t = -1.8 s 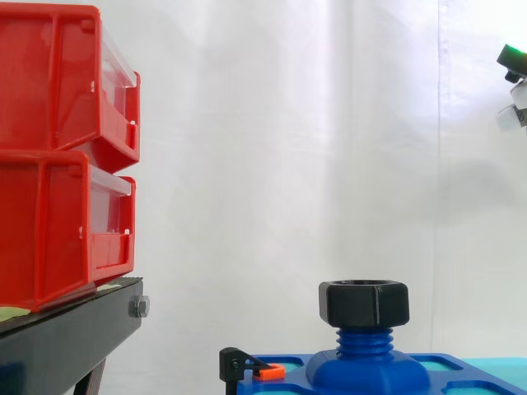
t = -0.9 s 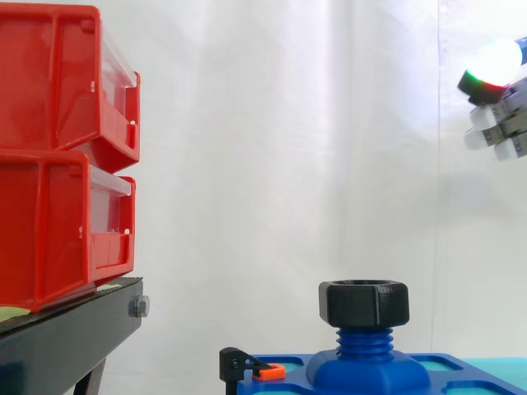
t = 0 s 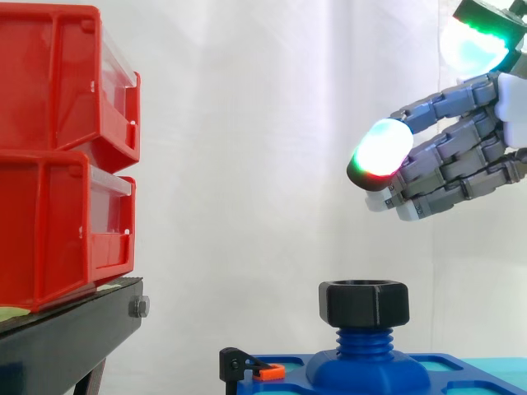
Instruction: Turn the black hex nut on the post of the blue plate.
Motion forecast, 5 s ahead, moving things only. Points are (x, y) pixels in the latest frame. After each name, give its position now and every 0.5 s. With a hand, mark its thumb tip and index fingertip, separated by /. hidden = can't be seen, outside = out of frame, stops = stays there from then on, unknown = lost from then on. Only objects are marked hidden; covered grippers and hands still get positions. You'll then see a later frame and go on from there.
robot hand with glowing fingertips: (453, 48)/(365, 173) (417, 51)/(327, 170) (372, 77)/(289, 195) (354, 132)/(279, 251) (353, 168)/(281, 288) (361, 182)/(285, 296) (376, 198)/(292, 300) (381, 198)/(312, 297) (392, 207)/(329, 304) (392, 161)/(325, 258) (406, 183)/(305, 240)

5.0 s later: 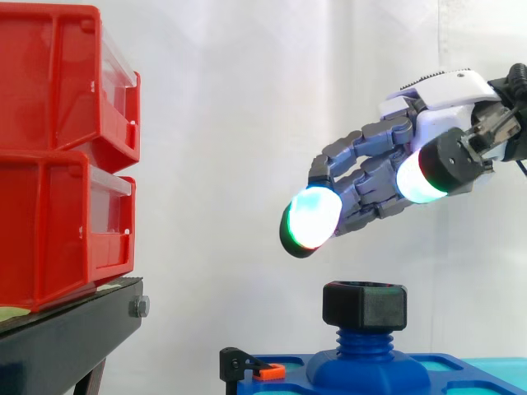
robot hand with glowing fingertips: (406, 183)/(305, 240) (420, 216)/(288, 251) (408, 201)/(297, 266) (396, 186)/(306, 282) (394, 182)/(311, 283) (400, 190)/(323, 287) (415, 202)/(342, 293) (406, 168)/(331, 258) (393, 142)/(311, 226) (382, 161)/(301, 250) (372, 180)/(291, 275)

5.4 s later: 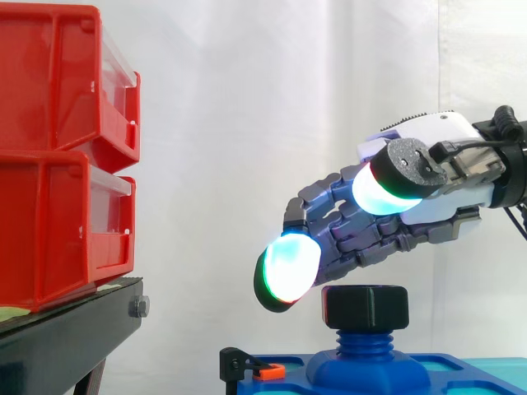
robot hand with glowing fingertips: (363, 195)/(282, 294) (369, 201)/(288, 300) (374, 205)/(292, 301) (381, 209)/(298, 302) (388, 211)/(304, 302) (392, 213)/(310, 302) (393, 214)/(312, 301) (391, 202)/(309, 285) (386, 171)/(298, 248) (390, 191)/(288, 264) (396, 218)/(281, 289)

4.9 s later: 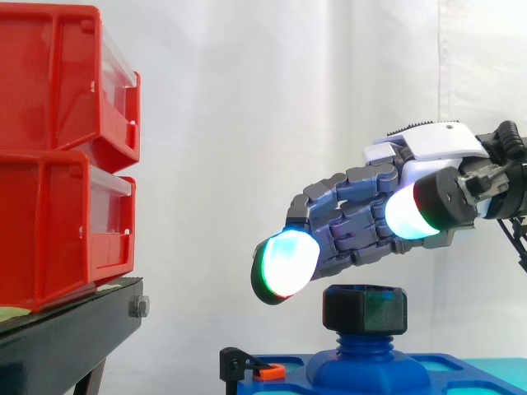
robot hand with glowing fingertips: (396, 218)/(280, 287) (395, 216)/(287, 296) (394, 215)/(294, 306) (396, 209)/(303, 304) (399, 200)/(311, 291) (398, 186)/(300, 269) (398, 194)/(288, 274) (401, 211)/(288, 298) (403, 221)/(291, 315) stops

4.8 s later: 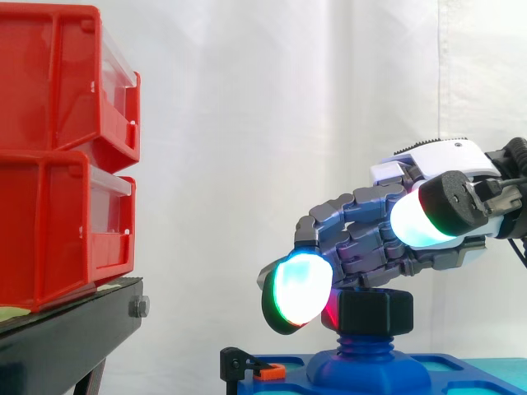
robot hand with glowing fingertips: (401, 224)/(292, 316) (401, 222)/(296, 312) (402, 220)/(300, 309) (401, 216)/(303, 303) (400, 200)/(301, 288) (398, 183)/(299, 273) (395, 181)/(293, 275) (391, 182)/(285, 281) (393, 190)/(286, 288) (397, 201)/(290, 296) (400, 211)/(294, 304)

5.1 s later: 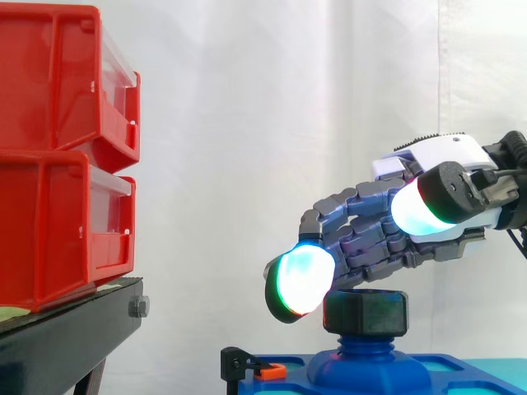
robot hand with glowing fingertips: (401, 213)/(295, 305) (406, 214)/(302, 302) (412, 213)/(314, 301) (405, 184)/(309, 278) (401, 167)/(300, 258) (413, 209)/(291, 267) (415, 229)/(284, 272) (404, 215)/(281, 270) (393, 201)/(277, 267) (391, 215)/(277, 285) (394, 227)/(283, 303)

